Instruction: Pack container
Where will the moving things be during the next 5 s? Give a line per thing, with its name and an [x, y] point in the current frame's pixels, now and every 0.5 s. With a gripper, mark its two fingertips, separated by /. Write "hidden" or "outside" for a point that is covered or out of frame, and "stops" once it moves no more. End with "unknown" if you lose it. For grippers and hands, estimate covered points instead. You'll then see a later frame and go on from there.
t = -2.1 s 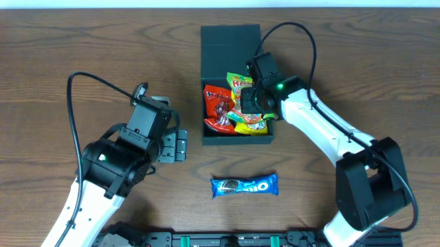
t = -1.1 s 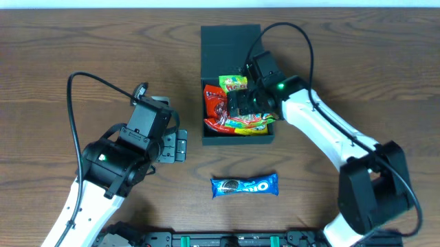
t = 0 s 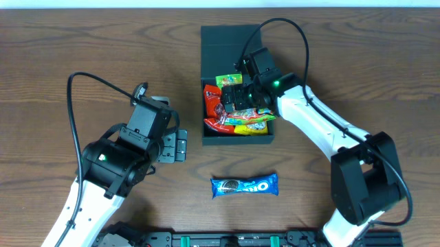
robot's right gripper: [222, 101]/[252, 96] [230, 102]/[262, 101] [231, 113]/[262, 114] [227, 120]/[258, 121] [224, 115]/[254, 117] [216, 98]/[247, 99] [202, 90]/[232, 87] [200, 96]/[228, 94] [211, 95]/[243, 86] [245, 153]/[271, 130] [239, 175]/[256, 144]

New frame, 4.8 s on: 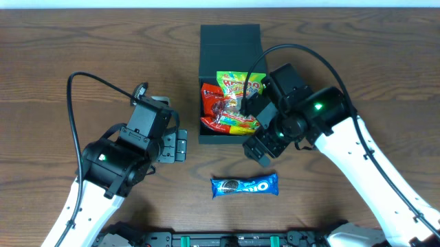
blue Oreo pack: [245, 186] [245, 186] [245, 186] [245, 186] [245, 185] [244, 183] [242, 177] [239, 170] [241, 155] [244, 127] [219, 106]
robot's right gripper: [247, 155]/[271, 129] [238, 194]/[248, 160] [245, 199]/[250, 166] [246, 200]/[249, 168] [246, 190]/[247, 178] [246, 188]/[247, 180] [245, 187]/[246, 180] [241, 182]/[242, 176] [236, 169]/[240, 163] [241, 125]/[247, 125] [207, 107]/[213, 107]

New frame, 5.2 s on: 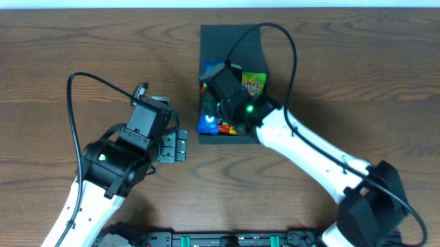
blue Oreo pack: [210, 97] [212, 100] [208, 108] [211, 105] stops
robot's right gripper: [206, 99]/[212, 101] [206, 104]/[211, 106] [204, 113]/[209, 114] [209, 110]/[215, 111] [198, 110]/[228, 115] [195, 89]/[228, 90] [215, 87]/[247, 81] [221, 90]/[252, 84] [221, 93]/[251, 87] [234, 82]/[269, 75] [297, 121]/[341, 114]

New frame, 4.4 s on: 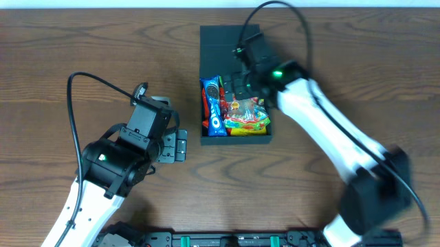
robot's left gripper: [142, 135]/[179, 139] [142, 135]/[179, 139] [144, 131]/[182, 135] [113, 93]/[155, 96] [116, 94]/[151, 97] [114, 80]/[148, 84] [118, 89]/[148, 95] [123, 85]/[152, 89] [124, 88]/[152, 91] [131, 90]/[145, 92] [134, 92]/[142, 93]
robot's right gripper: [227, 86]/[260, 80] [289, 113]/[332, 106] [305, 146]/[348, 138] [305, 145]/[348, 138] [305, 146]/[348, 138] [305, 145]/[348, 138] [304, 144]/[347, 137] [299, 143]/[341, 135] stops

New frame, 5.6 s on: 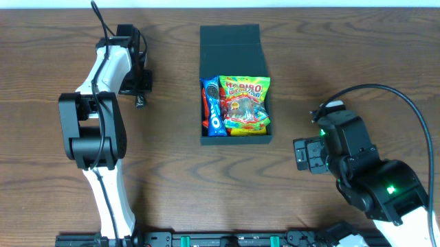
blue Oreo pack: [214, 106] [214, 106] [214, 106] [214, 106] [214, 106] [214, 106] [214, 106] [214, 106] [214, 105] [217, 100] [219, 98]
black wrapped snack bar: [142, 80] [166, 74] [220, 76] [232, 97] [231, 99] [230, 102] [229, 106] [229, 107] [229, 107] [232, 104] [233, 103]
dark box with hinged lid: [234, 85] [234, 85] [234, 85] [234, 85] [234, 85] [234, 85] [234, 85] [234, 85] [235, 84] [242, 81] [246, 75]
robot's left gripper: [137, 94]/[139, 94] [147, 74]/[148, 74] [225, 77]/[226, 77] [228, 102]/[228, 102] [225, 104]/[231, 104] [219, 98]/[238, 98] [154, 43]/[182, 29] [185, 65]/[205, 48] [209, 66]/[228, 52] [221, 52]/[237, 44] [217, 38]/[234, 32]

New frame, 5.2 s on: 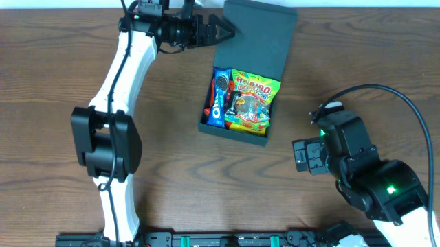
green Haribo candy bag: [252, 100] [252, 100] [252, 100] [252, 100] [255, 102] [258, 103] [260, 105] [261, 107] [261, 107] hidden hidden
blue Oreo pack: [219, 97] [219, 97] [219, 97] [219, 97] [223, 95] [227, 92] [230, 92] [232, 92] [232, 92] hidden hidden
dark box with hinged lid: [247, 73] [246, 78] [244, 82] [244, 82] [250, 84] [259, 78] [263, 78] [264, 81] [262, 84] [244, 108] [246, 108]
red snack packet: [221, 102] [221, 102] [221, 102] [221, 102] [224, 101] [228, 99] [230, 98] [232, 98] [232, 98] hidden hidden
robot's left gripper: [215, 37]/[233, 35] [202, 36]/[227, 37] [191, 50]/[213, 42] [217, 53]/[236, 43] [234, 43]/[251, 37] [247, 20]/[260, 19] [255, 28]/[260, 30] [253, 35]/[255, 35] [244, 42]/[246, 39] [228, 48]/[242, 61] [178, 71]/[207, 86]
robot's right gripper: [298, 144]/[339, 136] [298, 143]/[339, 135] [297, 142]/[339, 134] [297, 142]/[339, 134] [297, 142]/[339, 134] [297, 140]/[338, 132] [296, 139]/[337, 131] [297, 138]/[338, 130] [297, 137]/[338, 129] [294, 134]/[334, 126] [279, 113]/[319, 104]

